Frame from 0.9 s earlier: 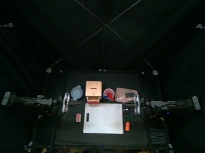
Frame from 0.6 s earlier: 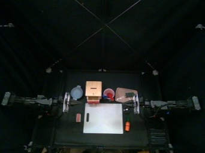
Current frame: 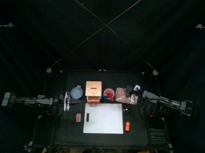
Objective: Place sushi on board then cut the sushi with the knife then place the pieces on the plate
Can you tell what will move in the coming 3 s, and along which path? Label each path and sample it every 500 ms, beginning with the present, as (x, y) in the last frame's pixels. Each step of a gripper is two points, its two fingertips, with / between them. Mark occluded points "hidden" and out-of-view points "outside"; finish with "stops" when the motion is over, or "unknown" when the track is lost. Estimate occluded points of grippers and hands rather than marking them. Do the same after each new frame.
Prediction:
dark green sushi roll: (130, 95) (130, 95) (130, 95) (130, 95) (130, 95) (128, 95) (125, 103)
robot's right gripper: (132, 95)/(132, 95) (131, 99)/(133, 92) (132, 98)/(133, 91) (133, 99)/(133, 92) (133, 98)/(133, 93) (129, 98)/(131, 93) (126, 108)/(130, 105)

